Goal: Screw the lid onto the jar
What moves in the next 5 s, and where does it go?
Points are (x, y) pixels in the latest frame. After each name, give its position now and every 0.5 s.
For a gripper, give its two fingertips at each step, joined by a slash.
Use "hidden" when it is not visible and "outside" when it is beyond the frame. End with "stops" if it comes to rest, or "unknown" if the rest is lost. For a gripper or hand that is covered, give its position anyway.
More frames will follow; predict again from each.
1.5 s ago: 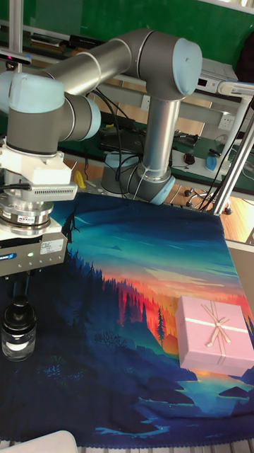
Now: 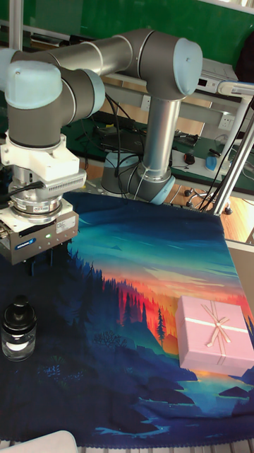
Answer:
two-finger robot gripper: (33, 275)/(51, 266) (33, 274)/(52, 264) (34, 273)/(52, 263) (32, 278)/(50, 267) (26, 283)/(45, 272) (16, 285)/(37, 276) (10, 287)/(29, 279) (8, 289)/(23, 282) (8, 298)/(25, 287) (8, 307)/(27, 292) (9, 313)/(28, 295)

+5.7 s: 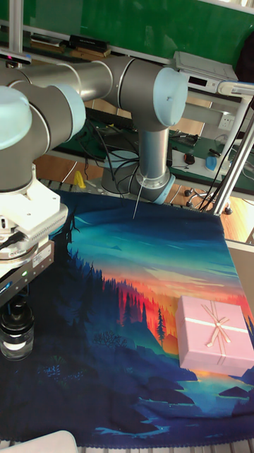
clear glass jar: (17, 337) (17, 337) (17, 337) (17, 338) (18, 339) (19, 340) (20, 341) (20, 341) (20, 342) (20, 343) (20, 345)
black lid with knob: (17, 316) (17, 316) (17, 316) (18, 316) (19, 318) (19, 320) (20, 320) (21, 320) (20, 320) (20, 321) (19, 324)
two-finger robot gripper: (10, 314)/(29, 296) (10, 309)/(28, 292) (9, 305)/(27, 288) (9, 306)/(27, 289) (10, 315)/(27, 297) (11, 322)/(28, 305) (14, 320)/(29, 305) (18, 317)/(30, 305) (16, 318)/(29, 307) (14, 319)/(28, 309) (12, 320)/(28, 313)

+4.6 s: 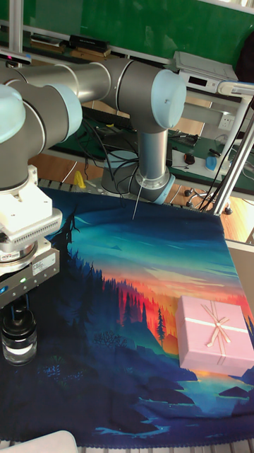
clear glass jar: (19, 343) (20, 345) (20, 348) (20, 350) (20, 352) stops
black lid with knob: (19, 322) (19, 325) (19, 328) (18, 330) (19, 333) (20, 334) (21, 333) stops
two-finger robot gripper: (13, 319)/(28, 310) (12, 321)/(27, 314) (10, 322)/(27, 318) (7, 324)/(25, 323) (7, 326)/(24, 327) (7, 327)/(27, 328) (5, 327)/(31, 327) (5, 326)/(35, 323) (9, 322)/(35, 312) (10, 325)/(34, 313) (12, 328)/(33, 314)

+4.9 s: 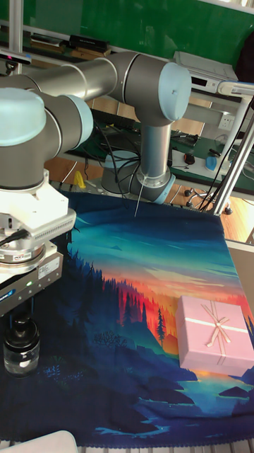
clear glass jar: (21, 354) (21, 354) (21, 354) (22, 354) (22, 353) (23, 353) (23, 353) (23, 354) (23, 357) (24, 360) (24, 361)
black lid with knob: (21, 333) (21, 333) (21, 333) (22, 333) (22, 331) (23, 330) (23, 331) (23, 333) (23, 337) (23, 341) (23, 343)
two-finger robot gripper: (11, 328)/(33, 314) (13, 329)/(33, 314) (15, 330)/(34, 314) (17, 330)/(34, 313) (18, 327)/(32, 313) (18, 325)/(30, 312) (18, 326)/(30, 313) (17, 329)/(31, 316) (16, 333)/(31, 321) (14, 336)/(31, 326) (14, 339)/(31, 329)

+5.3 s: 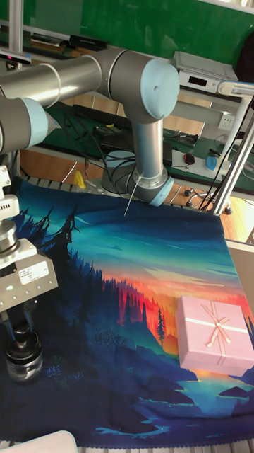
clear glass jar: (24, 361) (19, 363) (15, 364) (10, 365) (10, 358) (10, 350) (8, 342) (5, 337) (2, 333) (0, 330) (0, 330)
black lid with knob: (23, 344) (18, 344) (13, 345) (8, 346) (8, 339) (8, 332) (6, 323) (4, 317) (2, 312) (0, 308) (0, 308)
two-finger robot gripper: (14, 340)/(32, 331) (9, 339)/(26, 332) (5, 339)/(21, 333) (0, 338)/(15, 334) (0, 332)/(16, 327) (0, 325)/(16, 321) (0, 316)/(15, 313) (0, 310)/(11, 306) (0, 305)/(7, 301) (0, 301)/(4, 297) (0, 301)/(3, 297)

